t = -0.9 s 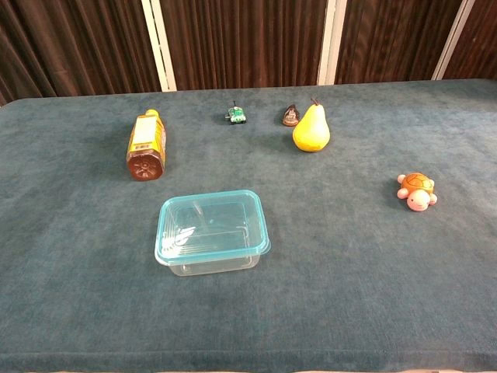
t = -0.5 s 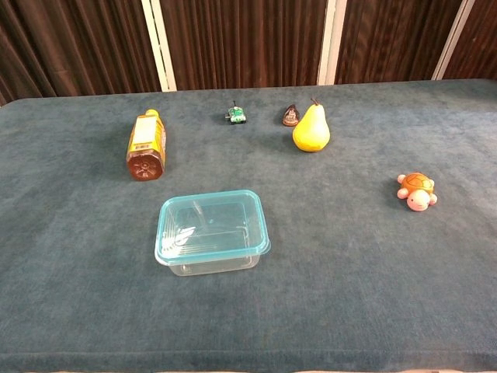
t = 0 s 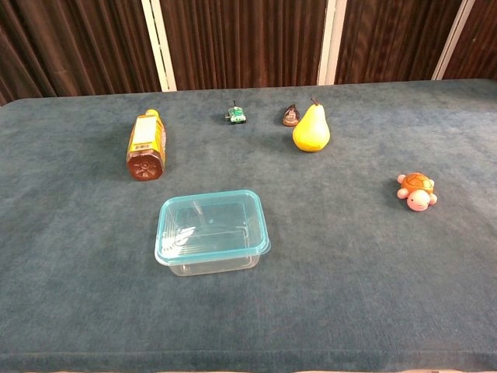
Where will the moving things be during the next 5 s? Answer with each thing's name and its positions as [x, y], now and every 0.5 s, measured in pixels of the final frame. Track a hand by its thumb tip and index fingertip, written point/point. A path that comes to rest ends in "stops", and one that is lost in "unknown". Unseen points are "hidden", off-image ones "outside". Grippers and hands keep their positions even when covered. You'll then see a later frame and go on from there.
orange and pink toy turtle: [417, 191] [417, 191] [417, 191] [417, 192] [425, 194] [428, 192] [424, 195] [421, 197] [421, 199] [425, 198] [426, 197]
black-fingered robot hand: outside [495, 180]/[468, 119] [449, 191]/[432, 148] [430, 203]/[419, 171] [436, 200]/[429, 180] [437, 196]/[434, 181] [444, 196]/[431, 149] [442, 203]/[424, 148] [435, 209]/[424, 175] [434, 206]/[432, 185] [438, 206]/[434, 177]

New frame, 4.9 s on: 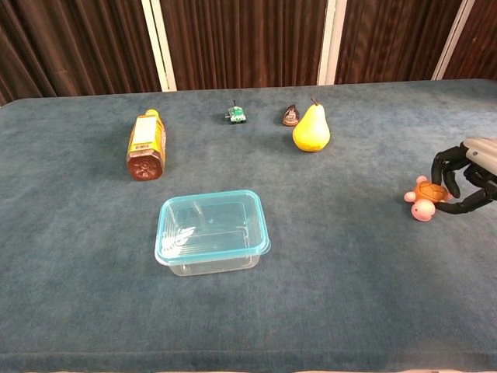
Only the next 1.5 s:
orange and pink toy turtle: [428, 197] [418, 200] stops
black-fingered robot hand: [436, 205]/[436, 184] [447, 211]/[425, 148] [495, 173]/[479, 102] outside

